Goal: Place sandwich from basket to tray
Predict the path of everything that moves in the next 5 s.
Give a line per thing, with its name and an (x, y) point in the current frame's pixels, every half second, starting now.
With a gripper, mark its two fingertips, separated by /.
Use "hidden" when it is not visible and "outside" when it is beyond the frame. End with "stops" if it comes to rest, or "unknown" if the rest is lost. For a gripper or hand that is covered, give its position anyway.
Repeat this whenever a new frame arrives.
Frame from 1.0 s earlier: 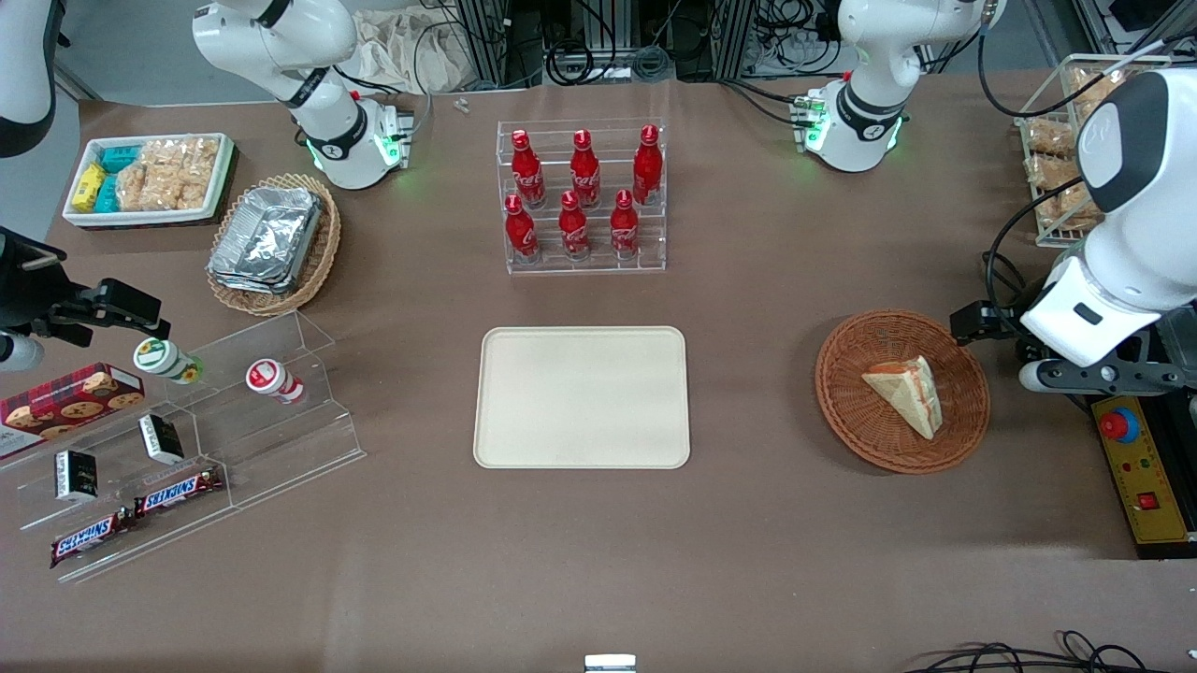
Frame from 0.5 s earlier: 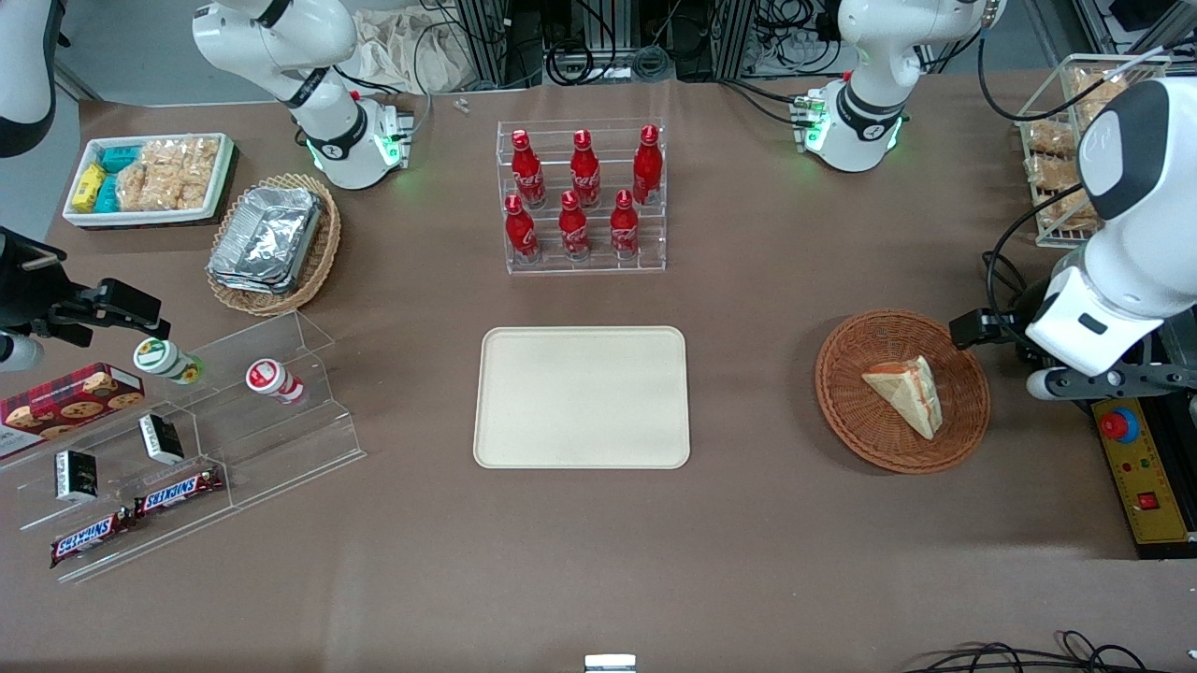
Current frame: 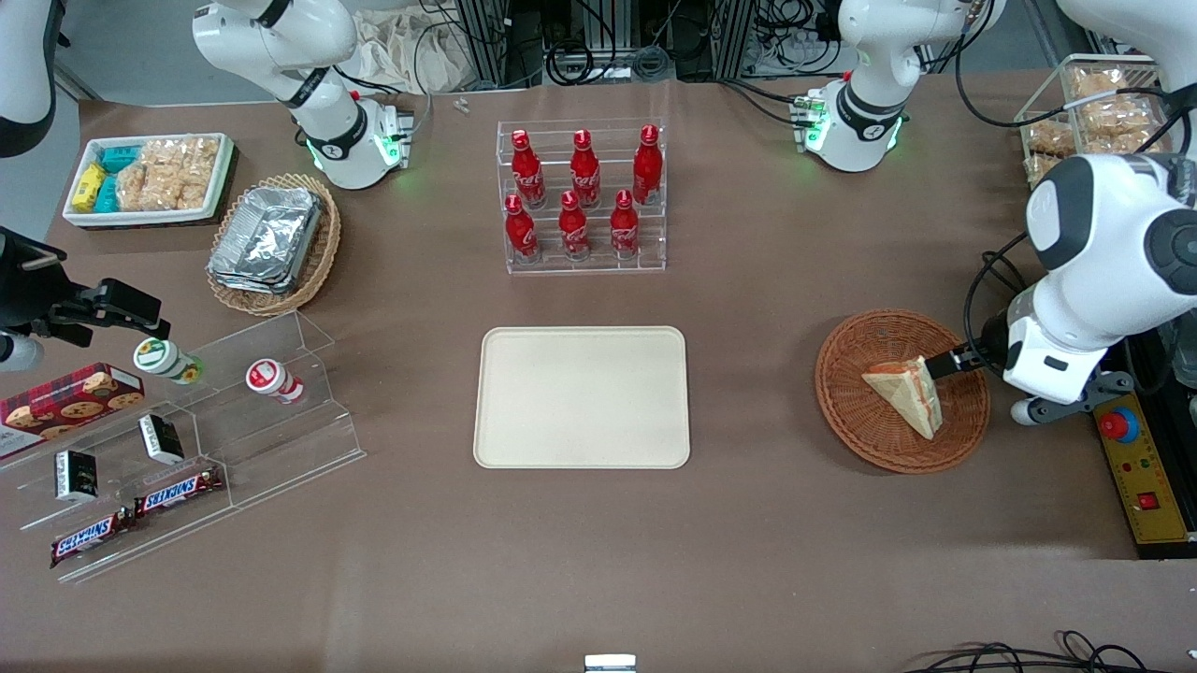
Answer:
triangular sandwich: (907, 393) (907, 393) (907, 393) (907, 393) (911, 391) (920, 387) (928, 384) (893, 369) (788, 369) (700, 380) hidden
gripper: (937, 379)/(993, 359) (919, 399)/(959, 367) (906, 399)/(943, 367) (900, 402)/(936, 371) (894, 404)/(925, 377) (900, 402)/(913, 391) (924, 387)/(934, 380) (912, 356)/(926, 353) (776, 342)/(790, 343) (664, 358)/(676, 360) (653, 369)/(663, 371)

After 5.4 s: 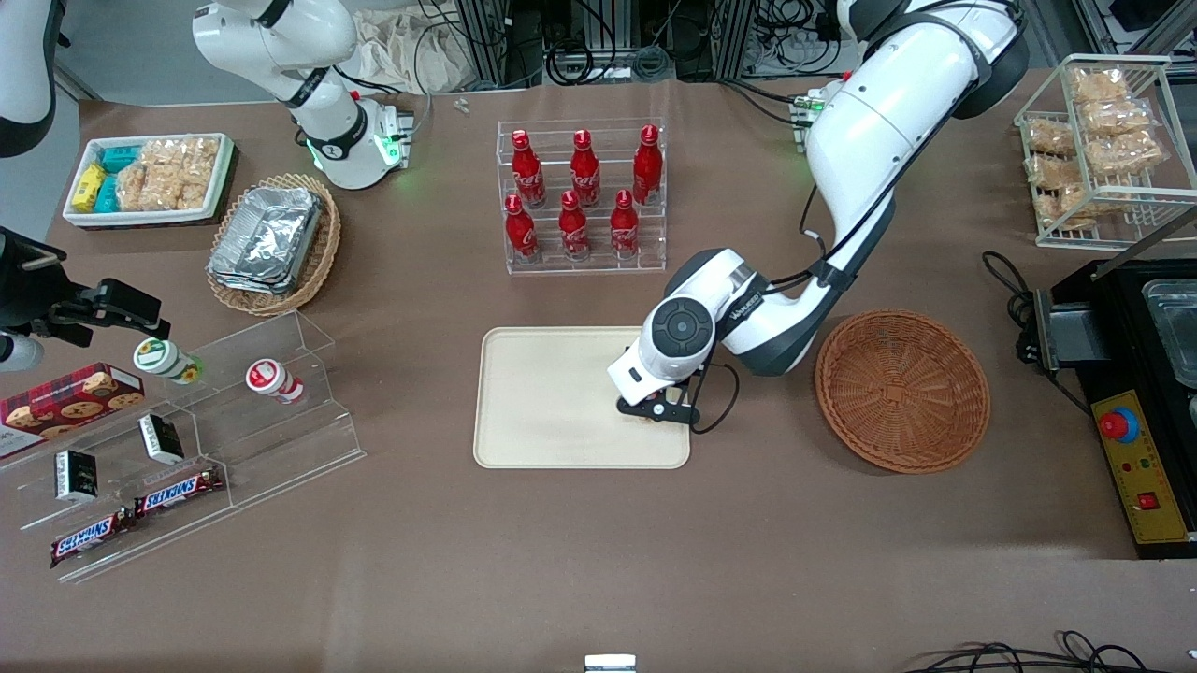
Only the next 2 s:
gripper: (655, 372)/(664, 374) (656, 385)/(665, 385) (644, 390)/(675, 390) (666, 393)/(721, 386) (739, 381)/(803, 374)

